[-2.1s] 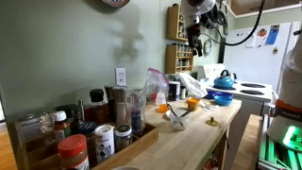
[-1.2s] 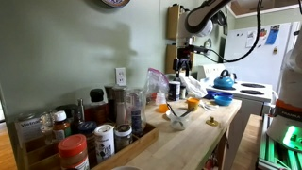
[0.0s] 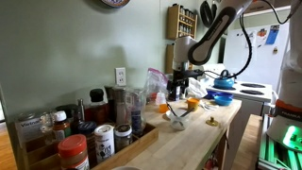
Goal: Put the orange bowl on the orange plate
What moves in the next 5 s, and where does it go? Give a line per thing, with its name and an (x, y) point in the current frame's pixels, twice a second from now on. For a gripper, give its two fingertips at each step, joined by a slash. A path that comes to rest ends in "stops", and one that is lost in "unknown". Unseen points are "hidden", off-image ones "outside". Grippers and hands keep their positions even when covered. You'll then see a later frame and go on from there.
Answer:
small orange bowl: (163, 108) (163, 108) (163, 108) (162, 106) (160, 102) (158, 99) (159, 95) (160, 94) (176, 91) (188, 88) (192, 90)
gripper: (182, 93)/(172, 96) (181, 99)/(171, 103) (179, 104)/(169, 107) (173, 107)/(168, 108) (168, 106)/(168, 106) (163, 98)/(163, 98) (163, 95)/(163, 95) (164, 95)/(163, 94) (179, 91)/(179, 91) (191, 88)/(191, 88) (195, 89)/(195, 89)

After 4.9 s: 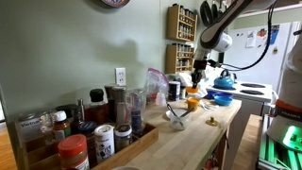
small orange bowl: (192, 90) (194, 92) (194, 94) (195, 97) stops
gripper: (194, 89)/(194, 89) (196, 91)/(196, 91) (196, 92)/(196, 92) (197, 95)/(197, 95) (197, 96)/(197, 96) (195, 96)/(195, 96) (197, 96)/(195, 97) (197, 93)/(193, 95) (202, 93)/(198, 94) (203, 95)/(197, 94) (203, 96)/(196, 95)

